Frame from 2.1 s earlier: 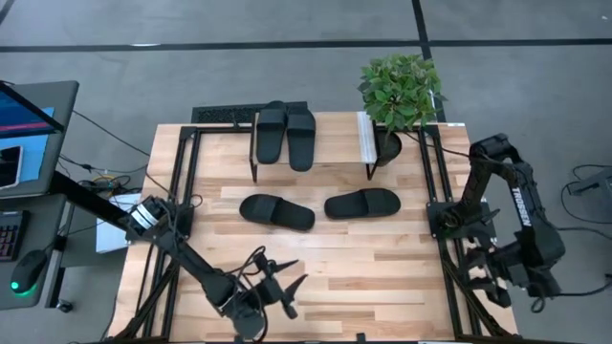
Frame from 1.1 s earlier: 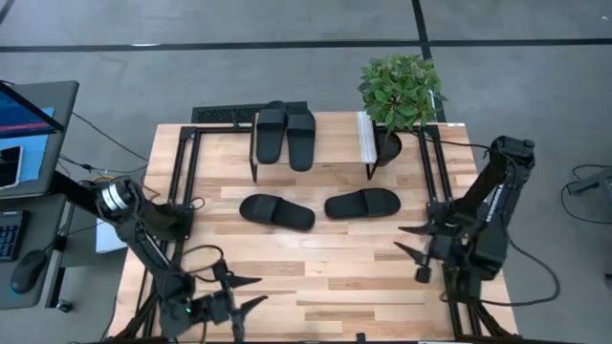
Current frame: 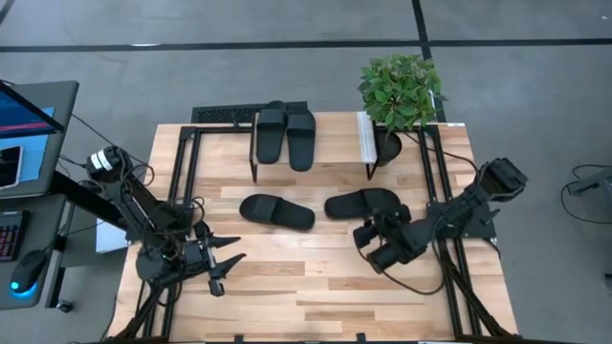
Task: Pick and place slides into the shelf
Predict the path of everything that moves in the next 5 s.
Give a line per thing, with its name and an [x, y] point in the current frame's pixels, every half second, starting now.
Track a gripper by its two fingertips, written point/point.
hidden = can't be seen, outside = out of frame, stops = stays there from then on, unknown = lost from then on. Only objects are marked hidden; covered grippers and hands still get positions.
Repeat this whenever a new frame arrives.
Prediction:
robot's left gripper: [241, 239]/[245, 253] [239, 244]/[243, 259] [240, 250]/[243, 266] stops
robot's right gripper: [362, 215]/[370, 211] [351, 211]/[363, 204] [361, 209]/[373, 204] [358, 211]/[370, 205] [364, 208]/[376, 202] [366, 208]/[378, 202] [366, 212]/[378, 205] [368, 208]/[379, 201] [373, 207]/[384, 200] [374, 205]/[381, 200] [384, 210]/[384, 209]

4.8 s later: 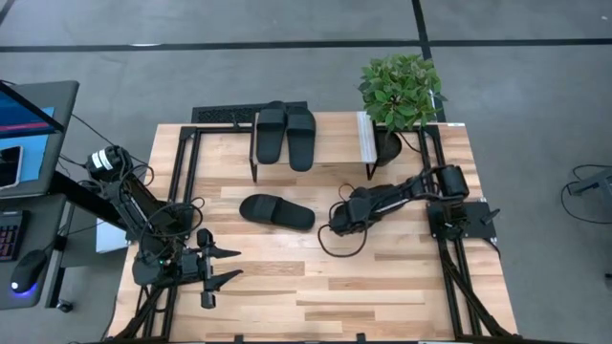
black slide sandal: [365, 204] [360, 219] [340, 214] [337, 182] [337, 153] [333, 153] [335, 147] [332, 143] [328, 139] stops
robot's right gripper: [382, 205]/[382, 205] [375, 215]/[375, 214] [347, 196]/[347, 196] [342, 161]/[342, 161] [340, 136]/[340, 136] [341, 141]/[341, 141] [340, 131]/[340, 131] [336, 124]/[337, 124] [331, 122]/[331, 122] [329, 125]/[329, 123] [327, 130]/[330, 119]

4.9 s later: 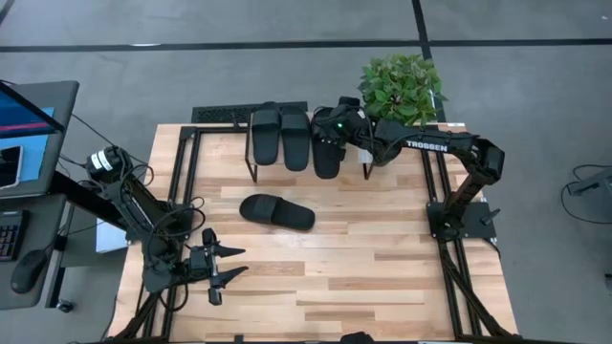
robot's left gripper: [246, 252]/[248, 266] [246, 252]/[248, 266] [246, 252]/[248, 266] [246, 252]/[248, 266] [246, 252]/[249, 267] [250, 244]/[254, 256] [242, 219]/[249, 227] [227, 202]/[236, 207] [236, 202]/[245, 206] [242, 204]/[251, 208] [243, 207]/[244, 207]
robot's right gripper: [327, 129]/[329, 120] [324, 139]/[326, 123] [326, 131]/[330, 115] [339, 149]/[345, 132] [347, 211]/[351, 194] [354, 230]/[361, 215] [353, 234]/[360, 219] [354, 239]/[360, 223] stops

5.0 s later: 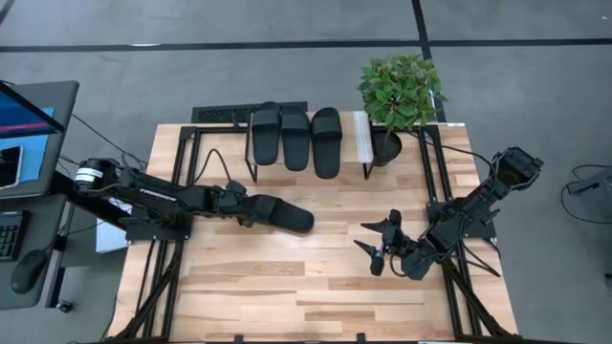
black slide sandal: [276, 213] [279, 228] [283, 241] [287, 246] [289, 246] [291, 246] [294, 245] [298, 245] [301, 246] [299, 245] [298, 240]
robot's left gripper: [243, 207]/[244, 207] [246, 214]/[247, 214] [253, 221]/[253, 222] [260, 223]/[261, 223] [264, 219]/[264, 220] [264, 220]/[264, 220] [270, 218]/[271, 218] [270, 215]/[270, 215] [271, 215]/[271, 215] [271, 214]/[271, 215] [269, 207]/[272, 211]
robot's right gripper: [354, 241]/[361, 225] [352, 239]/[358, 224] [345, 230]/[352, 217] [327, 237]/[333, 221] [311, 249]/[316, 238] [329, 262]/[334, 255] [339, 275]/[342, 271] [341, 277]/[343, 274] [336, 271]/[338, 268] [331, 266]/[332, 264] [326, 261]/[327, 260]

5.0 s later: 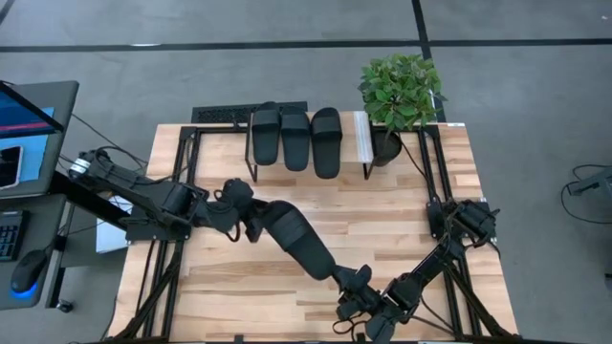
black slide sandal: [298, 240] [301, 226] [304, 210] [311, 185] [330, 167] [341, 145] [347, 136] [362, 138] [369, 140] [364, 141] [360, 139]
robot's left gripper: [269, 207]/[272, 211] [255, 201]/[258, 209] [242, 191]/[244, 200] [245, 205]/[248, 215] stops
robot's right gripper: [326, 261]/[327, 260] [328, 257]/[328, 256] [325, 242]/[326, 241] [329, 219]/[330, 217] [348, 199]/[350, 197] [356, 182]/[358, 180] [358, 168]/[360, 166] [376, 166]/[378, 164] [373, 172]/[375, 170] [370, 173]/[372, 171] [366, 170]/[368, 168]

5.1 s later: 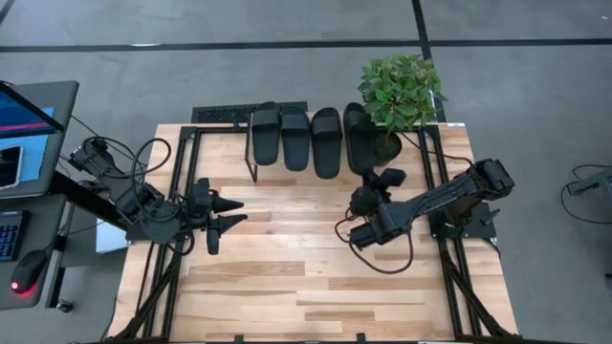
robot's left gripper: [244, 205]/[247, 215] [244, 205]/[247, 215] [244, 206]/[247, 215] [244, 206]/[247, 215] [244, 206]/[247, 215] [245, 206]/[247, 216] [243, 201]/[247, 211] [238, 193]/[243, 203] [226, 163]/[232, 173] [218, 157]/[223, 167] [217, 156]/[223, 167]
robot's right gripper: [365, 170]/[367, 168] [362, 171]/[363, 169] [361, 175]/[363, 173] [359, 177]/[360, 175] [358, 180]/[362, 173] [356, 182]/[362, 171] [351, 182]/[358, 170] [371, 170]/[387, 158] [377, 151]/[390, 140] [361, 120]/[362, 120] [353, 120]/[353, 120]

